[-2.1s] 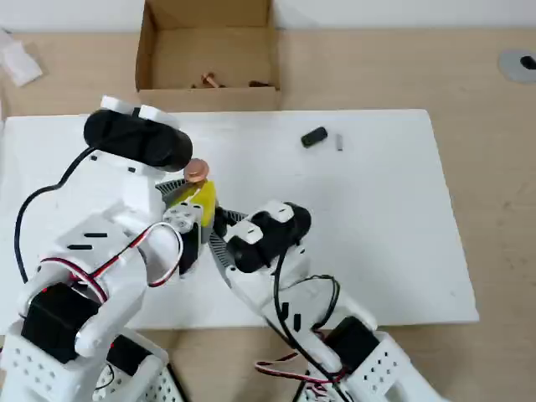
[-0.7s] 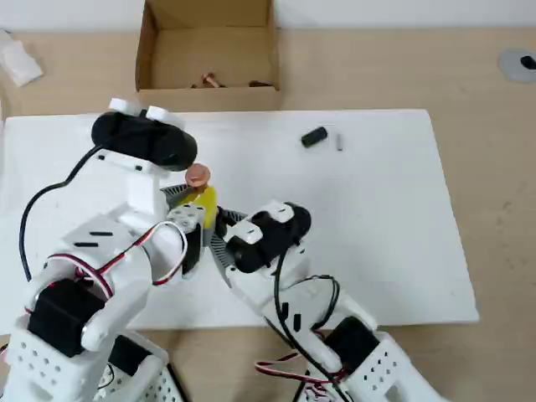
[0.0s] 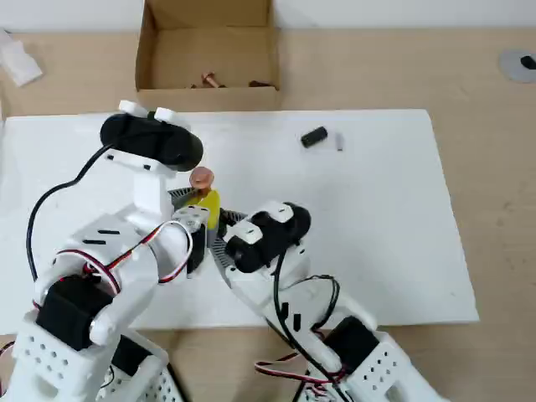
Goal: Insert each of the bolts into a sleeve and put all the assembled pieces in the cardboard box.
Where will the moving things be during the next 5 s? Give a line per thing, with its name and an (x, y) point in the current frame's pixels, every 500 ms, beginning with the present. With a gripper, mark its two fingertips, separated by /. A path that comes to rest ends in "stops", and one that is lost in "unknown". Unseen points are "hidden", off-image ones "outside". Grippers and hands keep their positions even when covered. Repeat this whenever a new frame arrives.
copper bolt: (209, 195) (214, 200) (216, 201) (232, 180) (247, 158) hidden hidden hidden hidden (238, 68) (238, 68)
black sleeve: (222, 221) (224, 222) (223, 221) hidden hidden hidden hidden hidden hidden hidden (240, 80)
left gripper: (199, 188)/(214, 190) (204, 192)/(219, 194) (200, 199)/(219, 201) (158, 188)/(174, 190) (116, 176)/(129, 178) (105, 177)/(117, 179) (102, 181)/(114, 183) (104, 189)/(117, 191) (98, 184)/(111, 184) (106, 151)/(123, 152) (102, 152)/(123, 154)
right gripper: (211, 224)/(227, 211) (213, 224)/(229, 210) (211, 224)/(227, 211) (224, 195)/(240, 183) (237, 165)/(253, 155) (231, 110)/(247, 101) (220, 48)/(237, 42) (225, 57)/(244, 53) (226, 59)/(253, 53) (246, 61)/(271, 57) (276, 70)/(300, 65)

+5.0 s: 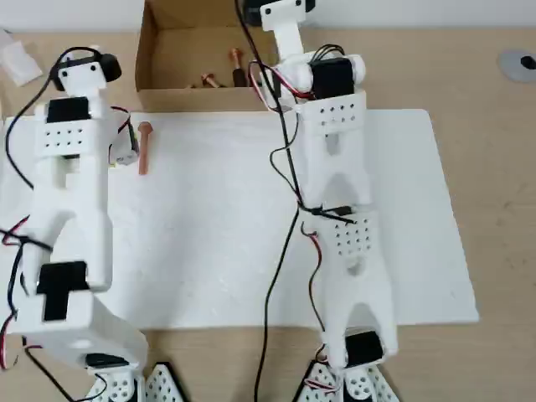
copper bolt: (144, 148) (144, 148) (144, 148) (144, 148) (144, 148) (144, 148) (141, 149) (135, 151) (129, 152) (120, 164) (114, 181)
left gripper: (102, 152)/(123, 154) (113, 132)/(134, 132) (125, 111)/(146, 110) (132, 125)/(152, 124) (136, 129)/(156, 128) (139, 134)/(156, 134) (135, 135)/(149, 135) (128, 134)/(141, 134) (121, 133)/(133, 133) (113, 140)/(125, 140) (107, 164)/(120, 164)
right gripper: (276, 70)/(300, 65) (276, 70)/(300, 65) (276, 70)/(300, 65) (276, 70)/(300, 65) (276, 70)/(300, 65) (276, 70)/(300, 65) (278, 72)/(302, 69) (283, 79)/(307, 77) (288, 86)/(312, 85) (294, 108)/(318, 110) (302, 126)/(325, 133)

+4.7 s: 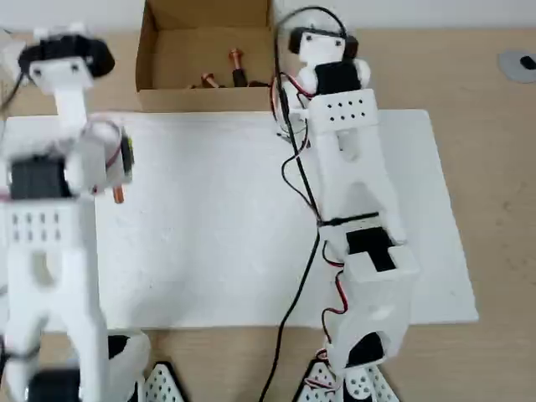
copper bolt: (116, 174) (113, 186) (111, 183) (113, 186) (115, 189) stops
black sleeve: (314, 137) (314, 137) (314, 137) (314, 137) (314, 137) (315, 139) (316, 141) (309, 146) (302, 151) (296, 154) (291, 156)
left gripper: (109, 148)/(121, 148) (106, 174)/(120, 175) (102, 171)/(116, 171) (105, 175)/(119, 175) (107, 178)/(121, 178) stops
right gripper: (297, 126)/(322, 129) (305, 126)/(327, 136) (311, 128)/(330, 141) (309, 127)/(328, 142) (308, 126)/(325, 143) (312, 131)/(323, 145) (312, 133)/(322, 146) (305, 139)/(313, 152) (297, 144)/(305, 158) (291, 147)/(300, 160) (286, 150)/(295, 163)

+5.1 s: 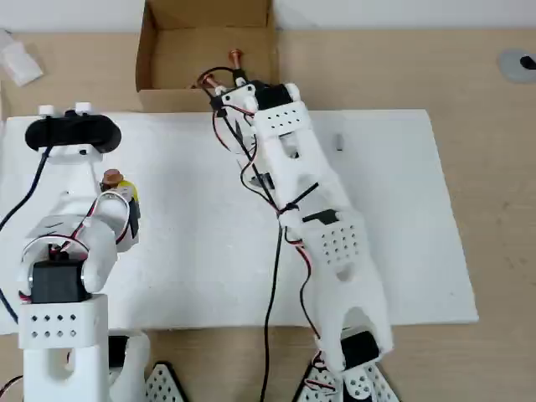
copper bolt: (116, 192) (116, 192) (111, 183) (99, 194) (98, 193) (88, 169) (147, 164) (177, 170) (195, 173) (204, 177) (209, 178)
black sleeve: (290, 157) (292, 156) (288, 144) hidden hidden hidden (223, 182) (221, 195) (220, 202) stops
left gripper: (108, 181)/(121, 181) (108, 181)/(121, 181) (104, 173)/(117, 173) (89, 184)/(102, 183) (87, 183)/(101, 183) (74, 162)/(89, 157) (128, 152)/(144, 150) (160, 154)/(176, 155) (178, 155)/(195, 157) (188, 158)/(204, 161) (194, 159)/(210, 162)
right gripper: (285, 151)/(294, 163) (287, 150)/(296, 163) (282, 139)/(293, 151) (266, 168)/(281, 164) (270, 209)/(286, 202) (234, 194)/(250, 182) (211, 186)/(232, 172) (209, 200)/(230, 185) (209, 207)/(229, 193) stops

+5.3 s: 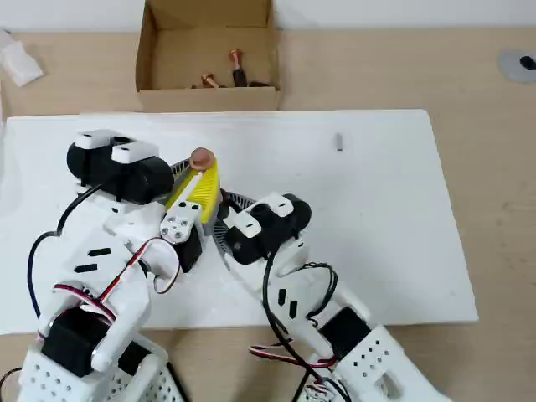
copper bolt: (212, 177) (202, 168) (202, 170) (202, 173) (203, 176) (201, 176) (203, 178) (212, 180) (215, 189) (229, 202) hidden
left gripper: (196, 159)/(213, 162) (187, 150)/(204, 152) (186, 154)/(203, 156) (186, 157)/(203, 160) (186, 161)/(203, 163) (184, 161)/(200, 163) (187, 163)/(204, 165) (197, 164)/(214, 167) (197, 170)/(218, 173) (183, 178)/(210, 184) (128, 176)/(142, 179)
right gripper: (211, 209)/(230, 193) (209, 208)/(229, 193) (209, 209)/(229, 193) (208, 209)/(228, 194) (208, 210)/(228, 195) (208, 209)/(228, 193) (209, 208)/(229, 193) (212, 207)/(231, 192) (212, 208)/(231, 193) (217, 205)/(237, 191) (217, 114)/(236, 101)

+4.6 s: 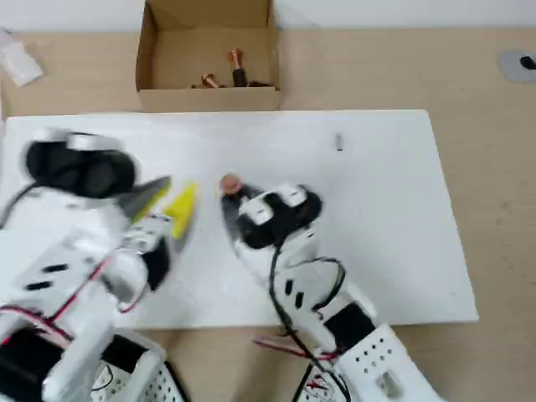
copper bolt: (237, 199) hidden hidden hidden hidden hidden hidden (240, 90) stops
left gripper: (170, 177)/(195, 183) (117, 176)/(128, 178) (107, 179)/(115, 181) (107, 180)/(116, 182) (107, 180)/(116, 182) (107, 180)/(116, 182) (108, 192)/(116, 193) (114, 213)/(123, 213) (124, 232)/(134, 232) (125, 245)/(135, 246) (126, 259)/(136, 260)
right gripper: (223, 200)/(244, 186) (215, 92)/(234, 80) (216, 38)/(235, 30) (222, 56)/(240, 49) (229, 77)/(247, 68) (232, 82)/(253, 71) (249, 86)/(273, 77) (286, 111)/(308, 106) (316, 157)/(335, 153) (318, 188)/(335, 185) (321, 220)/(336, 217)

